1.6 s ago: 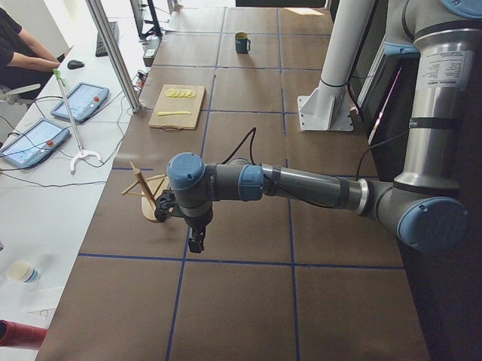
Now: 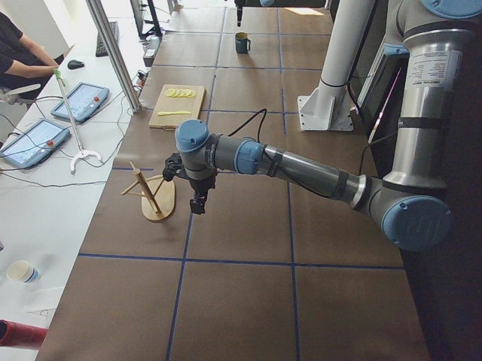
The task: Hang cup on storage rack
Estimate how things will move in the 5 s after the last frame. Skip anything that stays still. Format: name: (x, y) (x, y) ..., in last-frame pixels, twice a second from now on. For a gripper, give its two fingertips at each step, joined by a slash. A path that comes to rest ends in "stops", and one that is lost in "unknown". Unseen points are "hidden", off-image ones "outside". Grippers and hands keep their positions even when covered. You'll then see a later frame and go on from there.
dark teal mug with yellow inside: (242, 43) (242, 43) (242, 42) (240, 39) (239, 37) (235, 56) (233, 74) (232, 89) (231, 104) stops
robot's left gripper: (202, 212)/(212, 190) (202, 211)/(211, 189) (202, 210)/(211, 188) (202, 209)/(212, 186) (202, 208)/(212, 185) (203, 208)/(212, 185) (203, 209)/(212, 186) (204, 209)/(213, 186) (204, 209)/(213, 186) (203, 208)/(212, 186) (211, 181)/(220, 160)
robot's right gripper: (238, 27)/(237, 21) (236, 37)/(237, 30) (238, 38)/(238, 33) (239, 37)/(239, 37) (237, 32)/(237, 31) (231, 41)/(231, 41) (233, 73)/(233, 72) (232, 95)/(232, 94) (233, 96)/(233, 95) (231, 96)/(235, 91) (227, 86)/(234, 78)

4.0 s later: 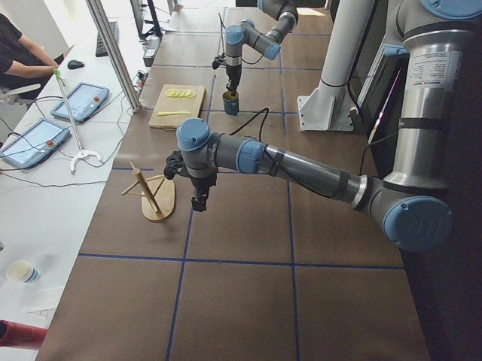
robot's left gripper: (204, 209)/(213, 186) (203, 209)/(213, 186) (210, 183)/(219, 161) (227, 148)/(237, 130) (232, 122)/(246, 110) (221, 119)/(236, 109) (222, 116)/(237, 107) (231, 117)/(246, 109) (236, 117)/(250, 110) (235, 116)/(249, 110) (232, 118)/(246, 112)
robot's right gripper: (233, 96)/(233, 95) (231, 96)/(235, 92) (227, 87)/(234, 78) (221, 69)/(228, 62) (217, 54)/(222, 46) (215, 43)/(218, 35) (214, 39)/(217, 31) stops

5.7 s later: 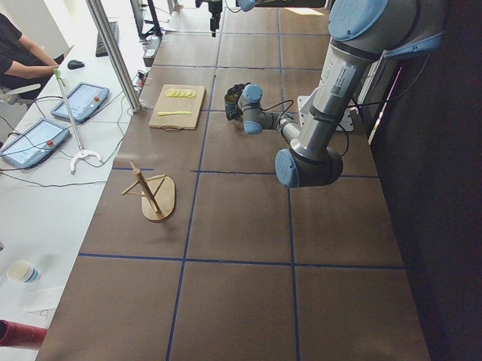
dark teal mug with yellow inside: (233, 105) (231, 104) (229, 102) (205, 101) (180, 99) (158, 100) (143, 109) (133, 119) (129, 131) (125, 138) (122, 139)
robot's left gripper: (231, 119)/(244, 113) (232, 118)/(243, 112) (233, 113)/(237, 111) (224, 107)/(227, 104) (196, 103)/(197, 99) (177, 103)/(176, 98) (163, 105)/(160, 100) (143, 111)/(140, 106) (139, 120)/(135, 117) (137, 126)/(133, 122) (133, 125)/(129, 122)

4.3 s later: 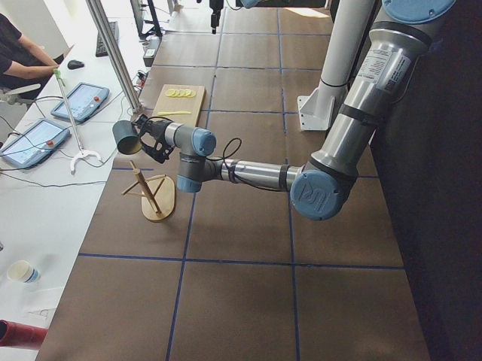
dark teal mug with yellow inside: (127, 137) (124, 139) (121, 140) (118, 142) (120, 146) (122, 149) (124, 152) (127, 155) (129, 157) (131, 158) (133, 159)
robot's left gripper: (138, 126)/(135, 123) (135, 123)/(131, 120) (130, 128)/(126, 125) (128, 131)/(125, 128) (131, 134)/(127, 131) (134, 139)/(130, 136) (137, 141)/(133, 138) (139, 144)/(135, 141) (140, 147)/(136, 144) stops

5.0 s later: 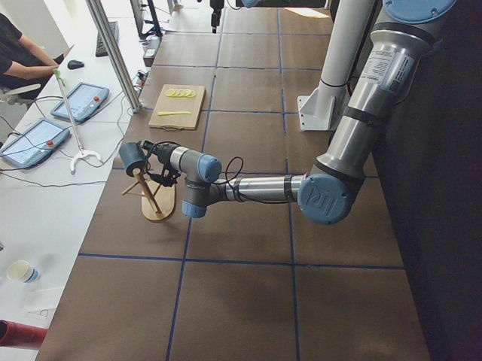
dark teal mug with yellow inside: (133, 159) (133, 161) (134, 164) (134, 167) stops
robot's left gripper: (144, 146)/(140, 144) (144, 148)/(140, 146) (144, 151)/(140, 149) (144, 154)/(140, 152) (149, 156)/(138, 152) (161, 152)/(142, 145) (159, 146)/(139, 134) (146, 154)/(132, 129) (133, 194)/(133, 163) (126, 221)/(136, 194) (155, 256)/(168, 231)
robot's right gripper: (214, 34)/(217, 27) (214, 34)/(217, 27) (213, 34)/(216, 27) (213, 34)/(216, 27) (213, 34)/(216, 27) (213, 33)/(216, 26) (216, 30)/(219, 23) (218, 28)/(221, 21) (219, 24)/(221, 16) (221, 17)/(222, 10) (225, 8)/(225, 2)

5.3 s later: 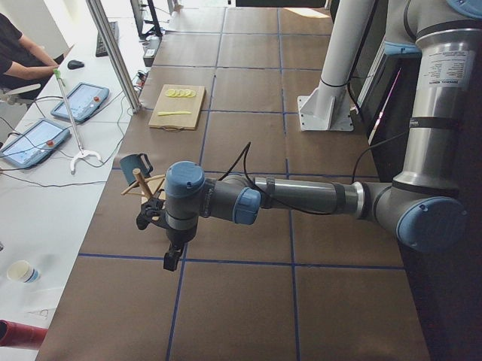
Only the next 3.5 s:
robot's left gripper: (173, 268)/(185, 241) (203, 285)/(212, 257) (209, 289)/(217, 261) (205, 275)/(210, 247) (205, 272)/(210, 244) stops
robot's right gripper: (229, 5)/outside (232, 3)/outside (234, 4)/outside (236, 6)/(236, 1) (236, 2)/outside outside stops

